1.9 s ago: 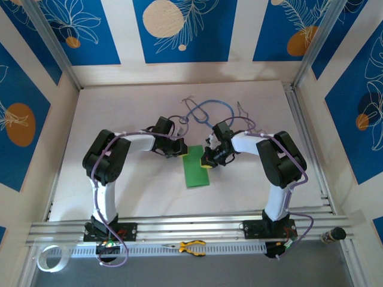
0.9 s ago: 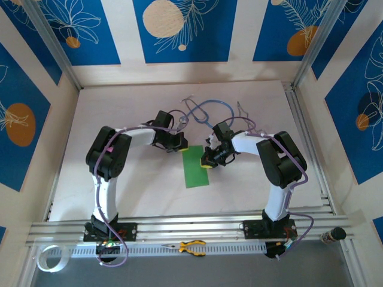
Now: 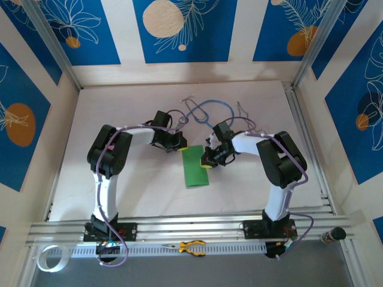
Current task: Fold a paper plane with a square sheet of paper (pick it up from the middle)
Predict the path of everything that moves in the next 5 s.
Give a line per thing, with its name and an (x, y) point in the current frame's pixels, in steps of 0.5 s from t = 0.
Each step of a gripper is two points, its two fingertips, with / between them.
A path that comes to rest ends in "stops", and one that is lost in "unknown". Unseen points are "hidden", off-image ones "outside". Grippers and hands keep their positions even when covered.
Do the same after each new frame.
robot's left gripper: (187, 148)/(187, 147) (185, 146)/(185, 146) (181, 142)/(181, 142) (184, 152)/(184, 151) (190, 177)/(190, 176) (191, 182)/(191, 182) (187, 187)/(187, 187) (194, 170)/(194, 170) (191, 173)/(191, 173) (189, 166)/(190, 165) (186, 164)/(187, 164)

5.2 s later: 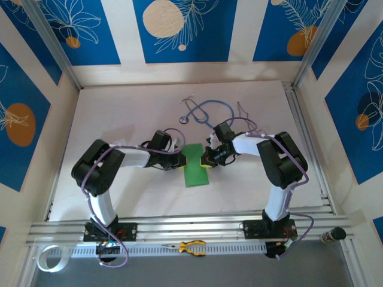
robot's left gripper: (186, 164)/(186, 164) (188, 152)/(188, 152) (185, 156)/(186, 156) (187, 146)/(188, 146) (183, 147)/(183, 146) (179, 139)/(180, 138) (182, 148)/(183, 147) (189, 149)/(190, 149) (190, 148)/(191, 148) (188, 152)/(189, 151) (189, 152)/(189, 151)
robot's right gripper: (203, 166)/(203, 166) (203, 166)/(203, 166) (203, 166)/(203, 166) (203, 166)/(203, 166) (203, 166)/(203, 166) (203, 165)/(203, 165) (203, 159)/(205, 160) (204, 169)/(210, 172) (203, 177)/(209, 180) (207, 178)/(213, 182) (206, 177)/(213, 181)

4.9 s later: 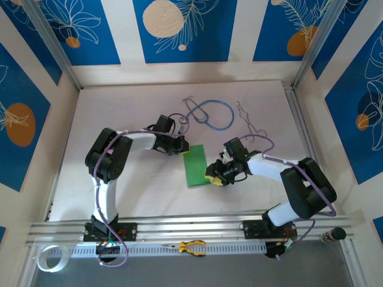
robot's left gripper: (189, 152)/(189, 151) (189, 152)/(189, 151) (189, 152)/(190, 151) (191, 152)/(192, 152) (191, 152)/(192, 152) (191, 152)/(191, 152) (191, 152)/(192, 152) (192, 152)/(193, 152) (191, 149)/(196, 147) (187, 149)/(194, 150) (194, 173)/(201, 182)
robot's right gripper: (207, 177)/(213, 181) (205, 178)/(212, 182) (204, 175)/(210, 179) (204, 166)/(209, 170) (203, 169)/(208, 173) (204, 180)/(210, 184) (202, 176)/(207, 180) (201, 167)/(205, 171) (203, 167)/(205, 169) stops

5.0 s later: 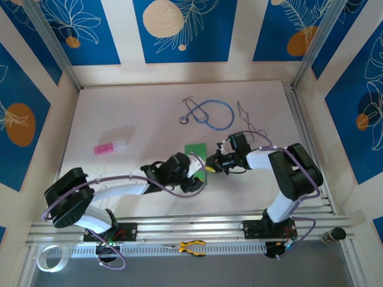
robot's left gripper: (194, 172)/(201, 181) (199, 175)/(205, 187) (199, 177)/(203, 184) (201, 180)/(201, 180) (200, 178)/(200, 179) (202, 177)/(202, 177) (201, 176)/(201, 176) stops
robot's right gripper: (204, 166)/(204, 167) (204, 167)/(204, 167) (204, 167)/(204, 167) (204, 167)/(204, 167) (207, 163)/(209, 165) (215, 161)/(218, 164) (210, 176)/(211, 176) (207, 181)/(207, 181) (208, 181)/(208, 181) (209, 180)/(209, 180) (205, 176)/(205, 177)

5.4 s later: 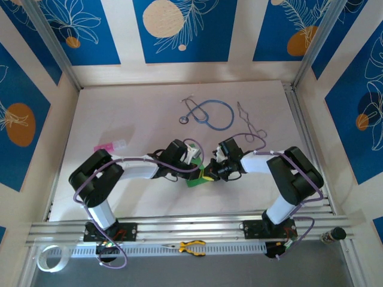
robot's left gripper: (199, 174)/(200, 174) (195, 172)/(195, 172) (191, 170)/(191, 170) (188, 173)/(189, 173) (187, 172)/(188, 172) (186, 172)/(187, 172) stops

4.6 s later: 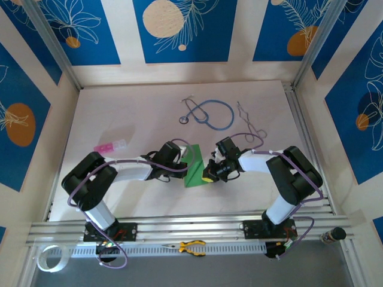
robot's right gripper: (204, 179)/(204, 179) (203, 179)/(204, 179) (203, 179)/(203, 179) (203, 178)/(203, 179) (198, 168)/(198, 168) (194, 168)/(194, 169) (192, 169)/(193, 169) (195, 171)/(195, 171) (197, 166)/(197, 166) (199, 165)/(199, 165) (200, 164)/(201, 164)

